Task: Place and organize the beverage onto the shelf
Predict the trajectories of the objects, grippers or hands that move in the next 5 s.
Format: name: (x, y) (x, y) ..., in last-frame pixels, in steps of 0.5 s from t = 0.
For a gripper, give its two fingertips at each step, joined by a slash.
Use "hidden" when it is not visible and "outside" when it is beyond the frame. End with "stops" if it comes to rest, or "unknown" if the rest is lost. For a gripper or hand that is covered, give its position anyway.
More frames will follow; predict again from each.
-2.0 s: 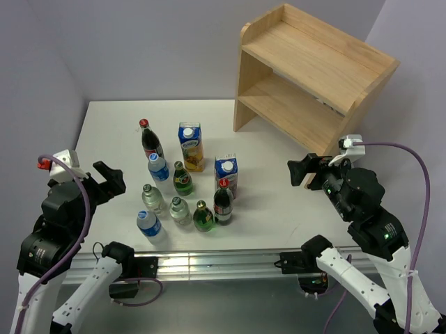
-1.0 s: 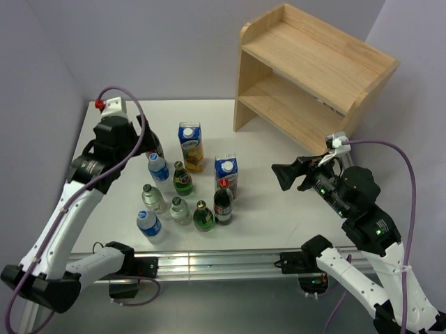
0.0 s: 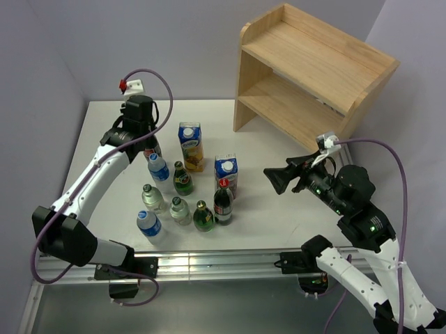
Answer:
cola bottle with red label: (151, 144) (134, 132) (111, 128) (107, 154) (126, 164) (139, 167) (142, 170) (160, 158) (208, 107) (256, 55) (308, 39)
robot's left gripper: (139, 122)/(146, 120) (123, 104)/(132, 103) (88, 88)/(98, 85) (72, 109)/(84, 108) (107, 116)/(116, 118) (119, 116)/(128, 120) (124, 114)/(132, 118) (89, 81)/(120, 96) (30, 99)/(64, 87) (74, 129)/(105, 119) (88, 143)/(119, 135)
robot's right gripper: (264, 168)/(285, 159) (249, 152)/(269, 142) (213, 130)/(233, 113) (148, 164)/(164, 137) (125, 182)/(139, 151) (125, 178)/(139, 151) (126, 181)/(136, 159) (128, 196)/(135, 174) (133, 159)/(147, 138) (220, 54)/(244, 44) (293, 33)/(320, 30)

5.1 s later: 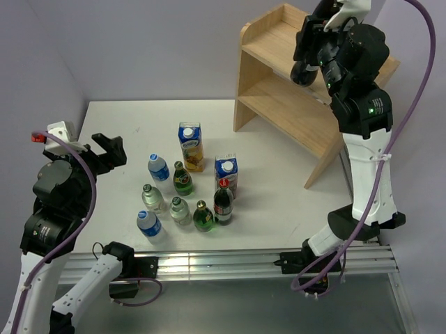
cola bottle with red label: (316, 38) (317, 39) (311, 32) (302, 24) (296, 18) (297, 16) stops
robot's left gripper: (90, 145)/(120, 137) (98, 152)/(127, 144) (101, 156)/(130, 149) (110, 163)/(137, 156) (107, 165)/(133, 157) (109, 165)/(135, 158) (111, 165)/(138, 158) stops
robot's right gripper: (299, 32)/(326, 31) (308, 32)/(333, 32) (299, 19)/(323, 19) (292, 3)/(314, 4) outside outside outside (285, 7)/(310, 5) (283, 16)/(310, 14) (286, 18)/(315, 16) (295, 29)/(326, 28)

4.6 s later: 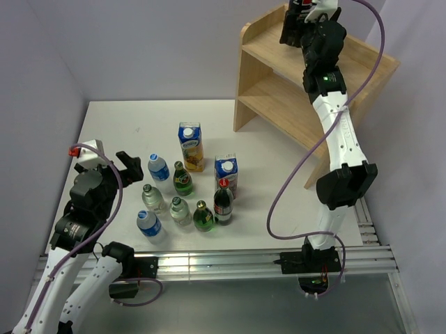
cola bottle with red label: (223, 204) (223, 204) (223, 204) (223, 204) (223, 204) (223, 204) (223, 204) (223, 204) (224, 201) (229, 195) (222, 178)
robot's left gripper: (112, 165)/(138, 158) (112, 162)/(138, 154) (119, 156)/(145, 149) (136, 157)/(161, 155) (169, 166)/(189, 176) (202, 183)/(222, 201) (211, 179)/(234, 193) (223, 180)/(233, 185) (223, 181)/(232, 187) (232, 167)/(241, 173) (224, 139)/(234, 147)
robot's right gripper: (286, 20)/(315, 18) (298, 31)/(330, 31) (284, 71)/(314, 65) (247, 169)/(264, 151) (249, 178)/(268, 164) (271, 170)/(295, 163) (274, 170)/(298, 163) (271, 171)/(294, 163) (268, 171)/(290, 162) (261, 181)/(280, 165) (237, 189)/(246, 166)

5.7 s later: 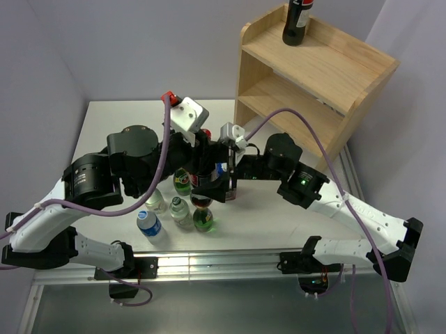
cola bottle with red label: (202, 172) (198, 175) (194, 178) (242, 109) (289, 46) (302, 40) (308, 34) (300, 29) (289, 23) (284, 23) (281, 24)
robot's left gripper: (210, 135)/(219, 142) (203, 133)/(213, 140) (177, 106)/(207, 123) (113, 102)/(149, 97) (144, 122)/(180, 122) (147, 140)/(179, 140) (145, 147)/(176, 147) (142, 151)/(173, 151) (140, 150)/(171, 150) stops
robot's right gripper: (191, 189)/(194, 161) (185, 184)/(189, 162) (183, 189)/(186, 167) (200, 143)/(216, 126) (273, 38)/(300, 34) (309, 31)/(334, 31) (302, 21)/(326, 21) (286, 7)/(309, 7) (279, 0)/(302, 1) (275, 2)/(298, 2) (275, 2)/(299, 4)

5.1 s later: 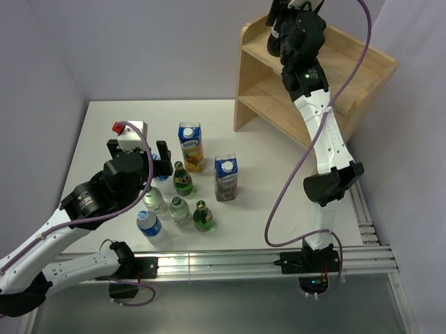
cola bottle with red label: (280, 24) (277, 24) (274, 24) (274, 24) (274, 24) (273, 24) (273, 24) (273, 24) (273, 24) (272, 20) (271, 17)
robot's right gripper: (273, 2)/(297, 4) (267, 4)/(291, 6) (265, 4)/(289, 5) (267, 3)/(290, 5) (267, 3)/(291, 5) (267, 3)/(290, 5) (266, 3)/(290, 4) (266, 4)/(289, 5) (266, 4)/(289, 4) (257, 35)/(281, 34) (264, 36)/(285, 35)

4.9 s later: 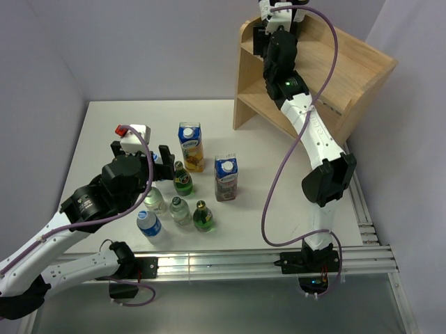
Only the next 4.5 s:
cola bottle with red label: (270, 17) (273, 15) (275, 14) (276, 16) (276, 19) (275, 23) (276, 31) (279, 42) (281, 47) (283, 47)
robot's left gripper: (144, 152)/(173, 155) (144, 153)/(173, 156) (144, 153)/(173, 156) (146, 152)/(175, 155) (168, 124)/(198, 124) (206, 79)/(236, 77) (210, 82)/(239, 82) (209, 91)/(237, 91) (207, 97)/(234, 97) (209, 96)/(237, 96)
robot's right gripper: (262, 36)/(284, 35) (266, 37)/(288, 37) (266, 38)/(289, 37) (269, 44)/(291, 42) (269, 48)/(291, 45) (269, 52)/(292, 48) (273, 58)/(296, 55) (278, 68)/(301, 63) (282, 78)/(305, 75) (283, 76)/(305, 73)

